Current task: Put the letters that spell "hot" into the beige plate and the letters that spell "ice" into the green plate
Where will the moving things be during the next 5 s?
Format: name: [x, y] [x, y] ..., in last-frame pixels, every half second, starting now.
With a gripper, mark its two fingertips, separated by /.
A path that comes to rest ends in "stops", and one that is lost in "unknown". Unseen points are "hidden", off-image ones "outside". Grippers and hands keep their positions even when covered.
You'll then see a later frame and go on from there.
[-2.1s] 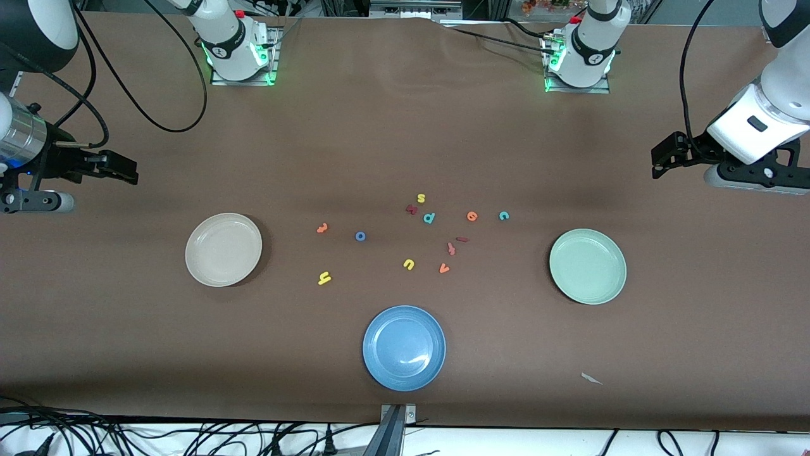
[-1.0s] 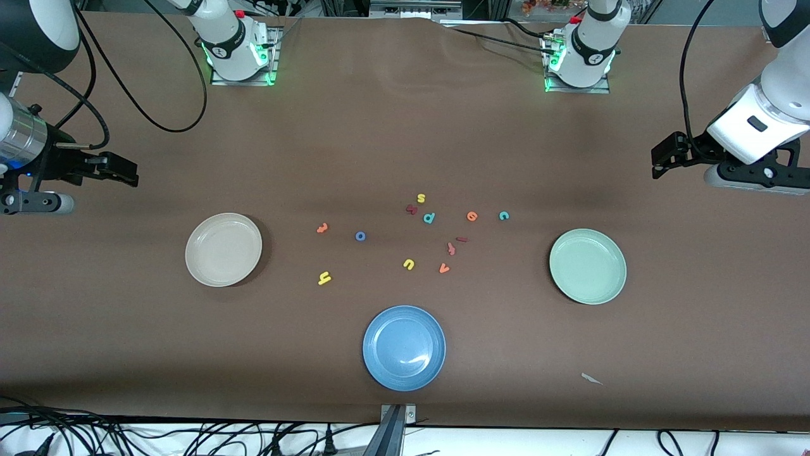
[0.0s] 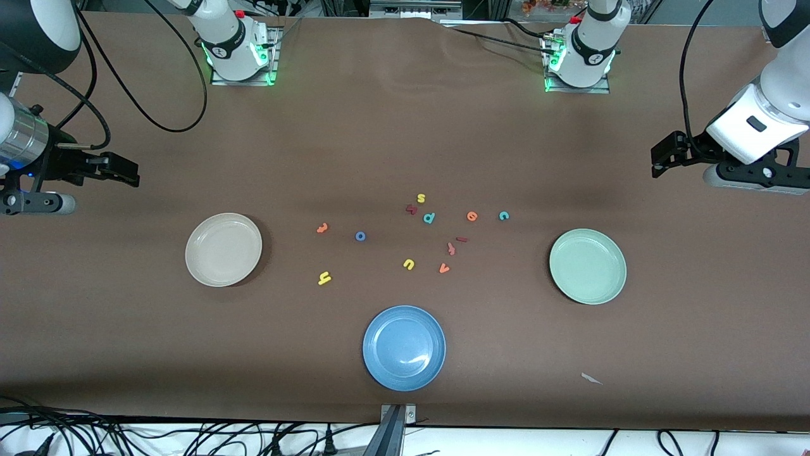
robot's left gripper: [655, 172]/[706, 178] [654, 172]/[705, 177] [655, 171]/[705, 177] [655, 171]/[706, 176] [655, 171]/[706, 176] [655, 170]/[706, 176] [656, 170]/[706, 176] [656, 170]/[707, 176] [656, 170]/[707, 176] [654, 170]/[705, 176] [624, 177]/[670, 187]

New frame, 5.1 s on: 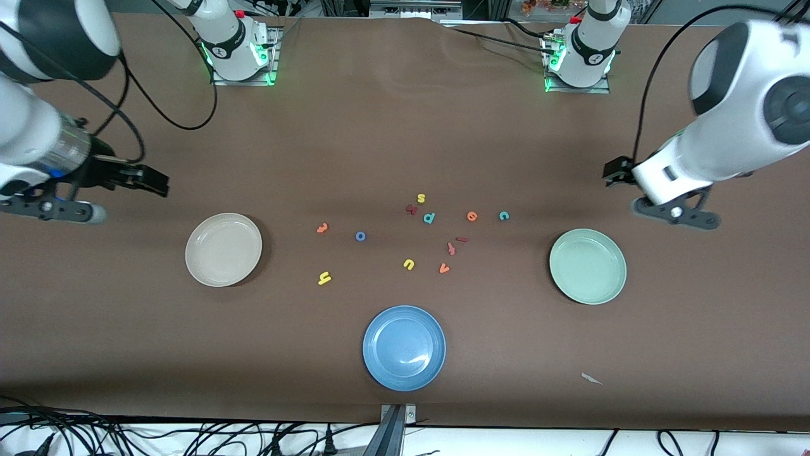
orange letter t: [323, 228] hidden hidden hidden hidden [323, 228] [323, 228] hidden hidden hidden [234, 250]
teal letter c: [504, 215] hidden hidden hidden hidden hidden hidden hidden hidden hidden [583, 261]
robot's left gripper: [609, 182]/[653, 193] [537, 213]/[573, 228] [501, 212]/[533, 224] [494, 205]/[524, 217] [491, 206]/[519, 217] [490, 208]/[514, 217] [497, 212]/[506, 215] [510, 222]/[520, 225] [569, 244]/[579, 248] [571, 249]/[590, 258] [516, 232]/[546, 249]
robot's right gripper: [117, 186]/[165, 192] [196, 199]/[235, 212] [264, 204]/[295, 220] [295, 215]/[323, 233] [305, 220]/[332, 237] [310, 222]/[333, 237] [317, 227]/[329, 235] [321, 230]/[326, 234] [288, 237]/[295, 240] [237, 243]/[244, 244] [221, 244]/[239, 248]

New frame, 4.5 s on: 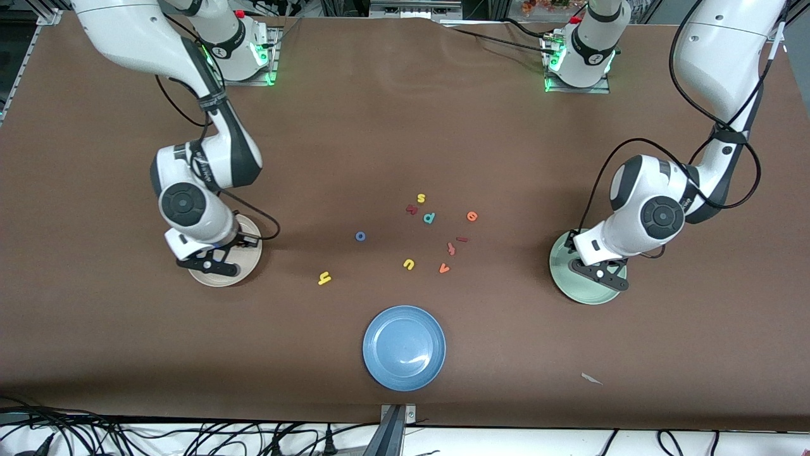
orange letter e: [472, 215] [472, 215] [472, 215] [472, 215] [472, 215] hidden hidden hidden hidden hidden [568, 272]
robot's left gripper: [570, 249]/[590, 258] [514, 232]/[545, 248] [460, 200]/[489, 216] [458, 206]/[486, 221] [456, 206]/[483, 220] [462, 212]/[477, 220] [473, 218]/[481, 222] [521, 242]/[531, 246] [559, 256]/[570, 263] [540, 252]/[568, 269] [486, 230]/[514, 252]
robot's right gripper: [236, 243]/[243, 244] [221, 244]/[239, 248] [241, 244]/[274, 254] [282, 251]/[310, 268] [304, 260]/[330, 280] [309, 268]/[334, 287] [313, 271]/[333, 287] [318, 276]/[330, 286] [321, 279]/[329, 285] [321, 278]/[329, 284] [293, 270]/[302, 273]

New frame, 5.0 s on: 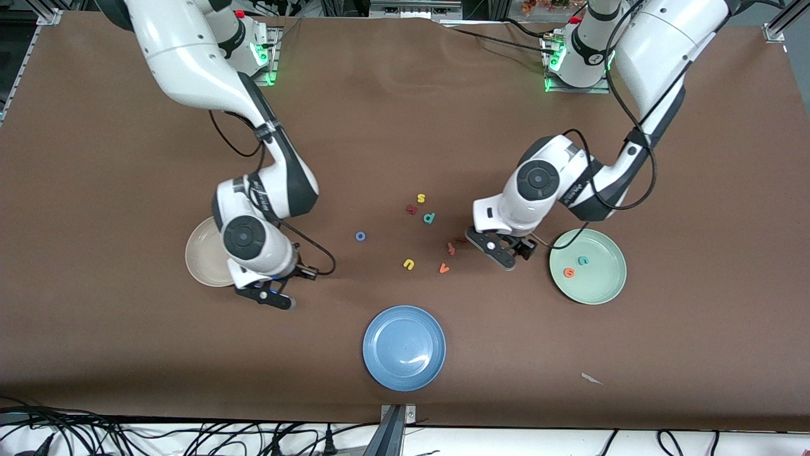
robot's left gripper: [486, 230]/[513, 252] [464, 213]/[483, 239] [458, 211]/[473, 239] [456, 217]/[466, 244] [459, 223]/[466, 244] [460, 234]/[463, 245] [468, 242]/[469, 246] [525, 254]/[527, 257] [588, 265]/[591, 268] [597, 266]/[604, 274] [589, 252]/[614, 279]
robot's right gripper: [293, 270]/[302, 273] [240, 251]/[250, 252] [222, 245]/[234, 245] [269, 238]/[300, 244] [321, 233]/[349, 244] [339, 230]/[368, 243] [340, 232]/[366, 245] [346, 231]/[369, 243] [353, 231]/[369, 239] [355, 233]/[365, 238] [352, 237]/[360, 242]

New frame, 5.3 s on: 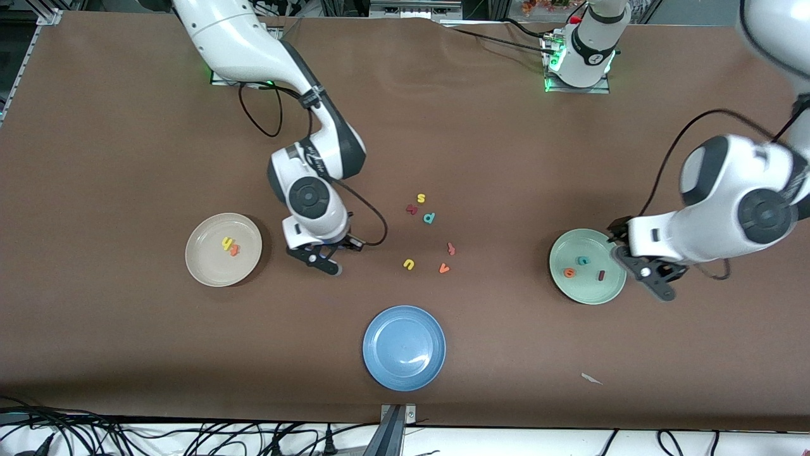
robot's left gripper: [610, 239]/[641, 267] [636, 205]/[676, 233] [670, 194]/[718, 214] [642, 175]/[690, 184] [648, 176]/[697, 184] [655, 179]/[703, 187] [659, 177]/[708, 184] [653, 167]/[702, 176] stops
robot's right gripper: [339, 241]/[348, 245] [282, 243]/[292, 245] [227, 243]/[237, 243] [219, 244]/[243, 245] [213, 240]/[248, 240] [206, 235]/[242, 235] [149, 217]/[189, 218] [109, 173]/[154, 173] [85, 166]/[131, 165] stops

